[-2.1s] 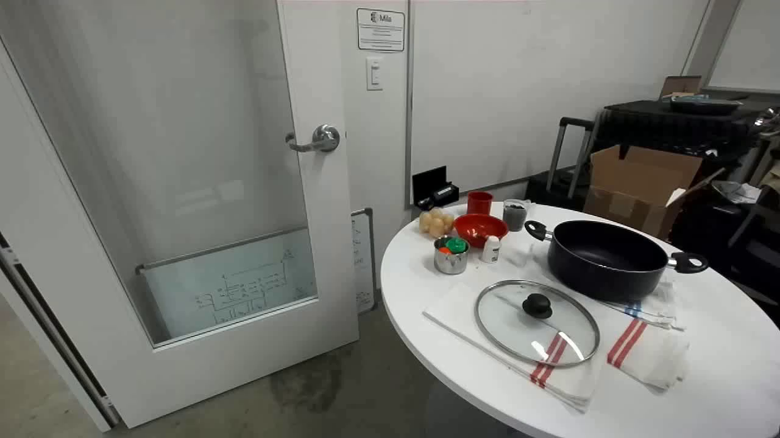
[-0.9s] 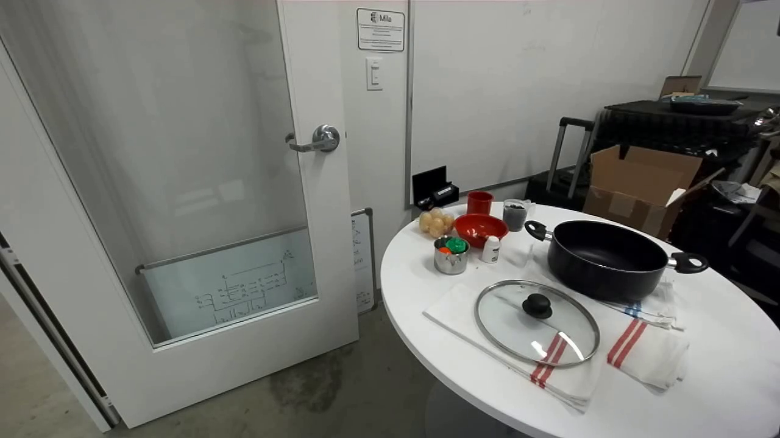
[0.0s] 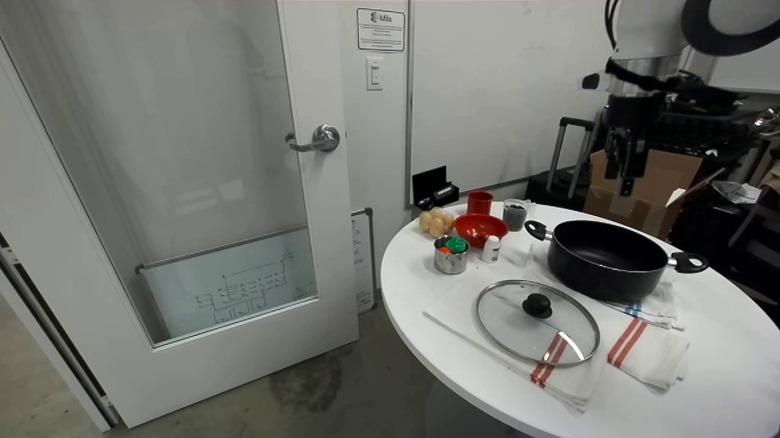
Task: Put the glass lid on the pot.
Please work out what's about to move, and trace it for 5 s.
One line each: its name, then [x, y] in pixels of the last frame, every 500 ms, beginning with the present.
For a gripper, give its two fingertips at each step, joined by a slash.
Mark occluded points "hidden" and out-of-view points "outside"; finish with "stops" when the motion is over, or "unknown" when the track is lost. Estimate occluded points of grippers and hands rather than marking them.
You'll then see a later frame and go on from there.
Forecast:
glass lid with black knob: [537, 321] [537, 321] [537, 321] [537, 321] [537, 321] [537, 321] [537, 322] [537, 322] [533, 316] [521, 285] [528, 251]
gripper: [609, 179]/[620, 198] [549, 218]/[561, 239] [529, 257]/[544, 280] [532, 280]/[549, 305] [534, 291]/[553, 316] [534, 295]/[554, 320] [532, 297]/[551, 321] [532, 301]/[541, 314] [528, 297]/[538, 310] [516, 263]/[525, 276] [523, 231]/[530, 242]

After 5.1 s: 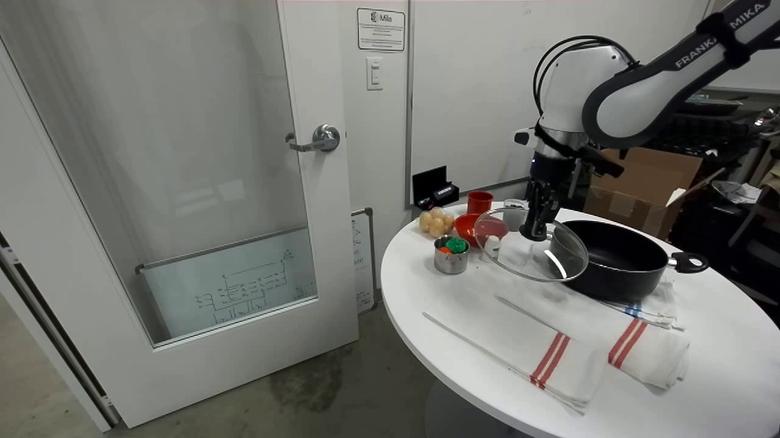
glass lid with black knob: [530, 242] [558, 228] [585, 222] [601, 224] [606, 228] [612, 233] [614, 236] stops
gripper: [529, 225]/[535, 236] [557, 210]/[559, 220] [586, 206]/[584, 214] [605, 208]/[600, 214] [614, 215]/[608, 219] [618, 217]/[611, 222] [618, 221]/[611, 225] [617, 224]/[610, 228] stops

